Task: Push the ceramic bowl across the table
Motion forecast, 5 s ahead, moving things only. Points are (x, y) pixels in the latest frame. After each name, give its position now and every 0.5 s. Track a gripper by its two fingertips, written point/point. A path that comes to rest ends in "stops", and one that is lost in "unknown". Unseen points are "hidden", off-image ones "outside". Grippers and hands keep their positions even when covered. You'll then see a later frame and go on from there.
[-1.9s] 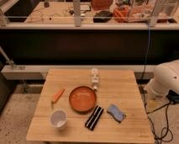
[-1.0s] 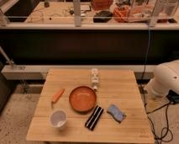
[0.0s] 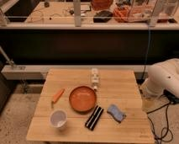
robot's right gripper: (144, 108)/(140, 86) (137, 106)/(132, 85) (128, 105)/(123, 85) (119, 105)/(114, 85) (114, 105)/(109, 85) (112, 106)/(106, 86) (109, 106)/(103, 87) (108, 107)/(101, 88) (106, 107)/(99, 89) (105, 107)/(98, 89) (104, 107)/(98, 91)

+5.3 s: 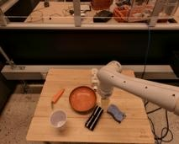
orange ceramic bowl: (83, 99) (83, 99) (83, 99) (83, 99) (83, 99) (83, 99) (82, 99) (81, 99) (80, 99) (78, 99) (77, 99)
robot's right gripper: (103, 107)/(98, 92) (102, 105)/(97, 94) (99, 101)/(98, 99) (98, 101)/(97, 100) (97, 101)/(96, 100) (96, 101)/(95, 100) (96, 102)/(96, 100) (96, 101)/(95, 100) (96, 101)/(95, 100) (93, 101)/(92, 100) (94, 101)/(93, 100)

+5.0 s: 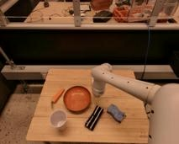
orange ceramic bowl: (77, 99) (75, 99) stops
robot's right gripper: (94, 101)/(93, 100) (90, 102)/(89, 100) (92, 102)/(91, 100) (90, 102)/(90, 101) (90, 102)/(89, 101) (90, 102)/(89, 101) (90, 102)/(89, 101) (90, 102)/(89, 101) (90, 102)/(89, 101) (90, 103)/(89, 102) (90, 103)/(89, 102)

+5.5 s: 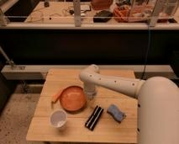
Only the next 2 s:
orange ceramic bowl: (73, 99) (72, 98) (71, 98) (69, 97) (68, 97)
robot's right gripper: (89, 104)/(88, 103) (88, 104)/(87, 103) (86, 104)/(85, 103) (85, 104)/(84, 103) (83, 104)/(82, 103)

